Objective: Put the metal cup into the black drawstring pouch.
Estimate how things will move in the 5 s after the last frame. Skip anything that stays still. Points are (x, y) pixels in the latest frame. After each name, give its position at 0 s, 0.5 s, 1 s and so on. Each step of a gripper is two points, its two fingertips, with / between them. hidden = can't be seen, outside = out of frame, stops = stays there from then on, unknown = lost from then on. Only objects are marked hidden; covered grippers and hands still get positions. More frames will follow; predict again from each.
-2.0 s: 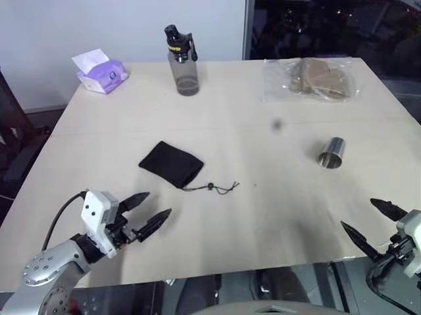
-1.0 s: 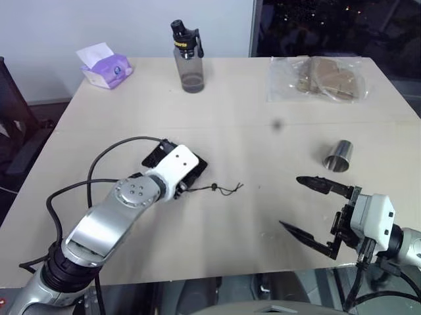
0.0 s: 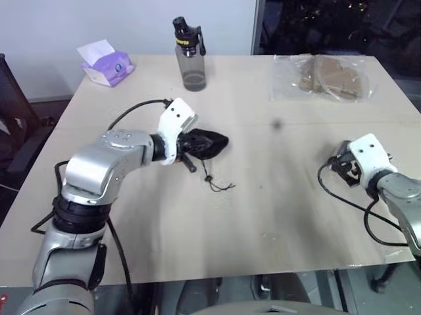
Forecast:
black drawstring pouch: (199, 144) (222, 136) (243, 133) (241, 139) (233, 122) (228, 133) (226, 131) stops
metal cup: (341, 155) (319, 150) (262, 150) (257, 153) hidden hidden (239, 145) (241, 145) (244, 142) (243, 141) (239, 143)
left gripper: (210, 140)/(212, 143) (230, 133)/(232, 136) (253, 129)/(255, 133) (254, 139)/(255, 143) (255, 140)/(257, 144) (251, 141)/(252, 145) (239, 116)/(245, 119) (230, 134)/(241, 146) (230, 136)/(237, 144) (230, 135)/(236, 141) (224, 137)/(228, 141)
right gripper: (332, 161)/(342, 155) (322, 157)/(328, 152) (269, 159)/(276, 154) (262, 161)/(268, 156) (253, 145)/(257, 141) (241, 150)/(247, 143) (253, 156)/(275, 140) (247, 167)/(269, 151) (247, 163)/(270, 148) (257, 146)/(269, 140) (251, 149)/(262, 138)

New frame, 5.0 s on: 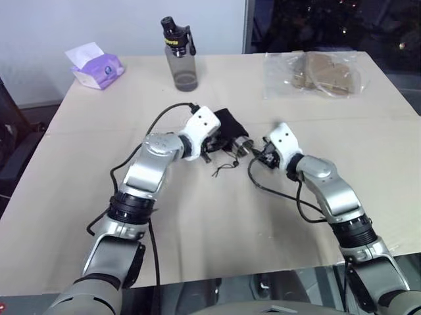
black drawstring pouch: (224, 131) (226, 129) (227, 128) (224, 127) (225, 130) (215, 135) (213, 125) (218, 112) (216, 111) stops
metal cup: (239, 143) (239, 142) (239, 141) (234, 142) hidden hidden hidden (224, 116) (222, 115) (220, 113) (219, 116)
left gripper: (224, 137)/(228, 141) (227, 135)/(230, 139) (229, 133)/(232, 137) (227, 132)/(231, 136) (233, 134)/(235, 138) (225, 131)/(226, 135) (219, 113)/(221, 116) (216, 98)/(217, 102) (214, 97)/(215, 100) (212, 95)/(214, 98) (211, 99)/(213, 102)
right gripper: (251, 149)/(262, 138) (248, 148)/(259, 139) (246, 147)/(255, 140) (237, 145)/(244, 140) (229, 140)/(235, 134) (236, 142)/(247, 132) (234, 140)/(245, 131) (220, 136)/(227, 131) (216, 135)/(222, 130) (212, 133)/(217, 129) (226, 132)/(229, 129)

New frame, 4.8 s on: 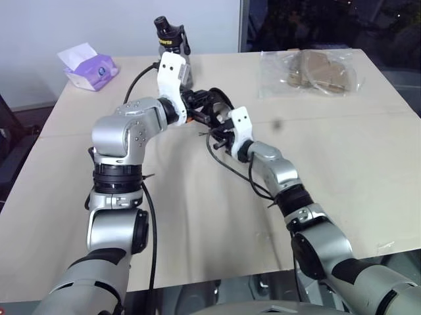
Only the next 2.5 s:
black drawstring pouch: (214, 108) (214, 119) (254, 131) (257, 133) (252, 136) (248, 139)
metal cup: (219, 112) (218, 121) hidden hidden hidden hidden
left gripper: (212, 93)/(213, 96) (210, 108)/(212, 111) (264, 114)/(274, 129) (293, 116)/(295, 123) (277, 122)/(281, 131) (260, 128)/(266, 139)
right gripper: (210, 131)/(214, 129) (249, 133)/(251, 129) (291, 115)/(294, 112) (293, 116)/(295, 113) (310, 123)/(314, 117) (328, 130)/(334, 121)

